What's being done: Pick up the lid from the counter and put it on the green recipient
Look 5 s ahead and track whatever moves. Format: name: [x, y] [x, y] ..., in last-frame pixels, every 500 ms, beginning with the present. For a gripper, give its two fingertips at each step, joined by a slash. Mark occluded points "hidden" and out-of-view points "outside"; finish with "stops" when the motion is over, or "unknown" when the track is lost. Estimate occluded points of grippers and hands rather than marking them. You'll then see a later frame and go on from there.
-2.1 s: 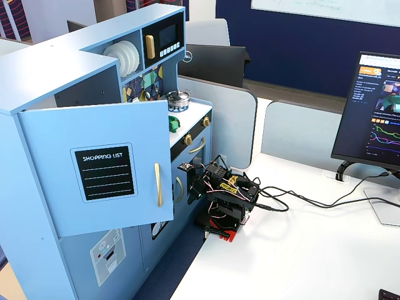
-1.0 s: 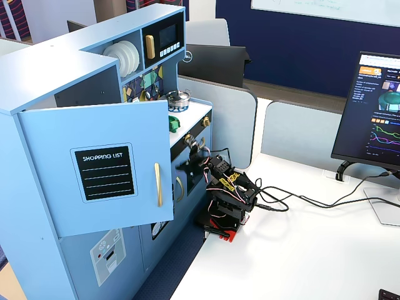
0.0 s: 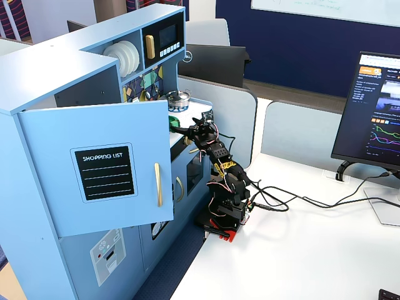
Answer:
green lid: [166, 124] [166, 124] [166, 124] [166, 124] [166, 124] [166, 124] [164, 123] [161, 118] [151, 103] hidden hidden
black robot gripper: [170, 128]/[192, 118] [168, 128]/[187, 119] [166, 128]/[183, 119] [164, 128]/[179, 119] [162, 127]/[176, 120] [161, 127]/[173, 120] [160, 125]/[168, 121] [158, 120]/[162, 117] [152, 106]/[156, 104] [144, 111]/[148, 109] [140, 118]/[144, 115]

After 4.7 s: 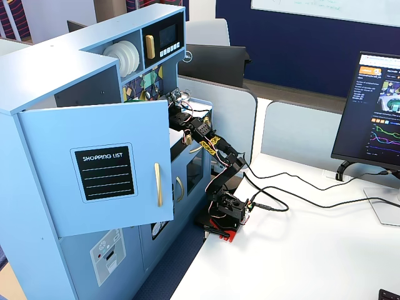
black robot gripper: [143, 114]/[146, 112] [139, 120]/[143, 117] [137, 121]/[141, 119] [137, 123]/[141, 120] [138, 127]/[144, 122] [139, 129]/[148, 122] [150, 134]/[161, 125] [166, 161]/[169, 154] [177, 186]/[176, 183] [188, 202]/[187, 199] [190, 205]/[188, 202]

